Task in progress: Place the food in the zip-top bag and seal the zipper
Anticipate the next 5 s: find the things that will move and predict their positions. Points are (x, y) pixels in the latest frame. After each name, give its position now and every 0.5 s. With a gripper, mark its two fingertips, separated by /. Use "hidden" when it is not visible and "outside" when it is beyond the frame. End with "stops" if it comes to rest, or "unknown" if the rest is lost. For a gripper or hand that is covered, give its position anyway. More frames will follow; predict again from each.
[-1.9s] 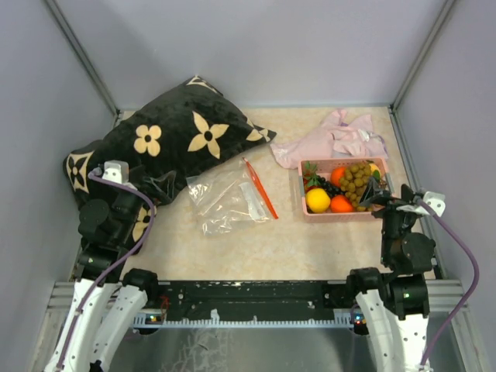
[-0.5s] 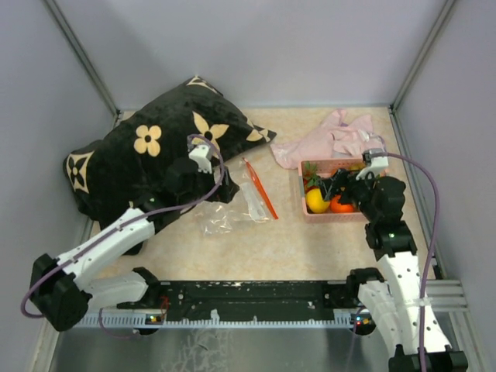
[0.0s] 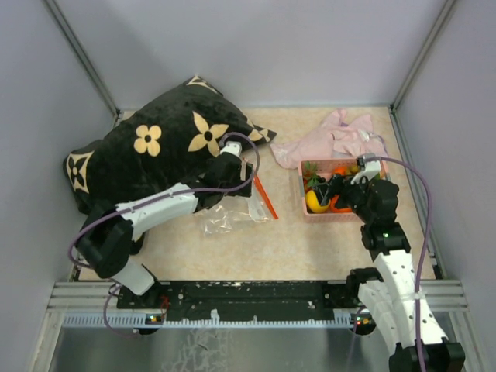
clear zip-top bag with orange zipper: (231, 198) (231, 199) (230, 199) (230, 200) (230, 201) (233, 202) (236, 203) (238, 204) (243, 205) (247, 202) (249, 193)
robot's left gripper: (225, 182)/(249, 185) (235, 186)/(253, 190) (242, 192)/(242, 192) (238, 194)/(238, 194) (241, 195)/(241, 195) (244, 199)/(244, 199) (246, 200)/(246, 200) (248, 202)/(248, 202) (249, 203)/(249, 203) (246, 198)/(248, 200) (242, 182)/(252, 188)
robot's right gripper: (314, 185)/(335, 183) (313, 185)/(335, 183) (312, 186)/(333, 183) (301, 189)/(320, 185) (287, 188)/(303, 185) (274, 183)/(285, 180) (271, 176)/(280, 175) (269, 176)/(277, 175) (263, 190)/(270, 188) (270, 196)/(271, 196) (268, 185)/(269, 185)

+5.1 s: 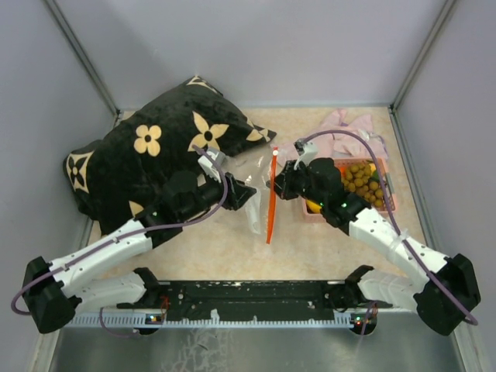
clear zip-top bag with orange zipper: (250, 191) (245, 191) (242, 191) (239, 191) (238, 192) (236, 193) (236, 191) (236, 190) (231, 190) stops
robot's left gripper: (245, 184)/(256, 190) (255, 193)/(274, 201) (245, 188)/(263, 195) (235, 185)/(253, 191) (237, 188)/(250, 193) (229, 183)/(229, 183) (223, 177)/(223, 177) (232, 177)/(232, 177) (232, 183)/(232, 183) (234, 183)/(234, 183) (227, 176)/(227, 176)
robot's right gripper: (267, 183)/(267, 183) (261, 185)/(262, 185) (260, 186)/(261, 186) (261, 186)/(261, 186) (261, 187)/(261, 187) (268, 191)/(269, 191) (272, 192)/(272, 192) (267, 190)/(269, 189) (260, 189)/(268, 187) (245, 188)/(256, 188) (245, 200)/(247, 200)

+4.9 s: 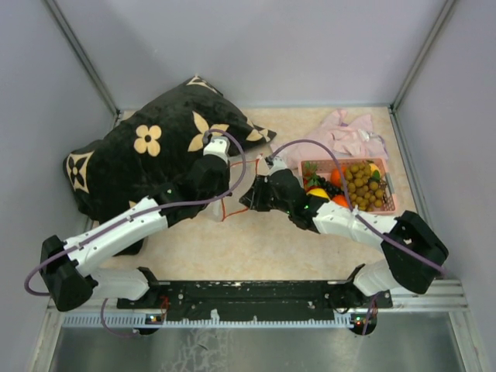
red cherry cluster with leaves: (311, 177) (311, 177) (311, 177) (311, 177) hidden (311, 177) (311, 177) (311, 177) (318, 168) (301, 167) (267, 173)
robot's left gripper: (229, 178)/(229, 178) (216, 172)/(216, 172) (222, 178)/(222, 178) (228, 182)/(228, 182) (228, 183)/(228, 183) (228, 183)/(228, 183) (228, 183)/(228, 183) (228, 184)/(228, 184) (230, 185)/(230, 185) stops
robot's right gripper: (241, 199)/(245, 199) (263, 189)/(263, 189) (264, 189)/(266, 189) (260, 191)/(271, 187) (289, 185)/(307, 181) (314, 170)/(330, 172) (310, 171)/(319, 172) (314, 173)/(315, 173) (322, 161)/(322, 161) (307, 159)/(308, 159) (271, 164)/(271, 164)

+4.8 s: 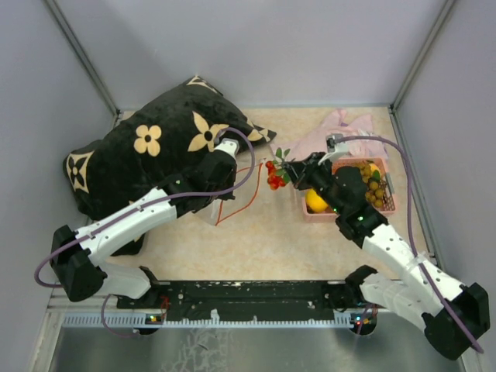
red cherry cluster with leaves: (277, 171) (253, 176) (253, 181) (241, 194) (230, 200) (224, 203) (220, 205) stops
robot's right gripper: (284, 162)/(284, 162) (259, 167)/(259, 167) (258, 174)/(259, 174) (250, 180)/(252, 181) (244, 173)/(257, 174) (254, 178)/(270, 175) (252, 183)/(269, 177) (288, 182)/(311, 179) (309, 197)/(333, 197) (308, 199)/(331, 200) (306, 192)/(329, 193)

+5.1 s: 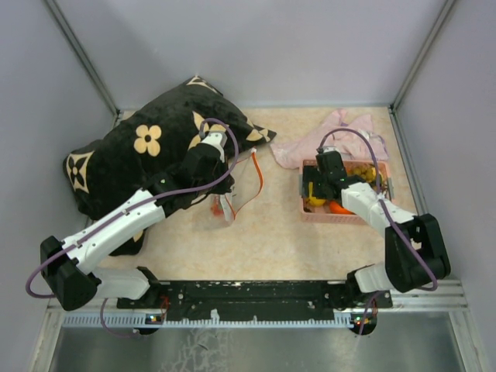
yellow lemon: (315, 195) (315, 192) (316, 194) (320, 189) (303, 173) (258, 171) (261, 178) (261, 184) (248, 186) (246, 187) (218, 209)
robot's right gripper: (306, 192)/(329, 193) (304, 191)/(328, 191) (308, 192)/(328, 192) (312, 187)/(333, 187) (296, 173)/(317, 171) (253, 175)/(270, 167) (245, 180)/(262, 172) (254, 187)/(273, 180) (243, 190)/(258, 181) (241, 192)/(257, 182) (239, 193)/(259, 181)

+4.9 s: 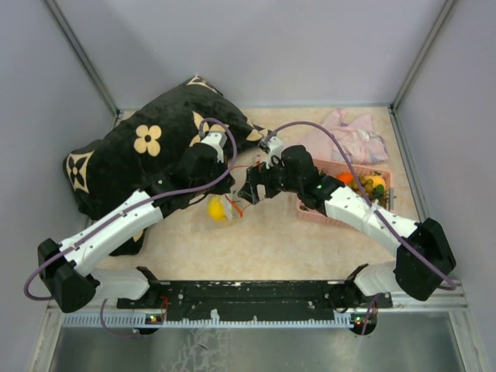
yellow lemon: (219, 208) (213, 215) (213, 215) (215, 214) stops
robot's right gripper: (238, 194)/(258, 182) (254, 183)/(278, 170) (306, 182)/(336, 179) (350, 183)/(379, 196) (351, 192)/(376, 208) (349, 184)/(372, 200) (349, 185)/(370, 198) (350, 186)/(365, 195) (344, 182)/(360, 189) (363, 180)/(382, 192) (377, 187)/(389, 198)

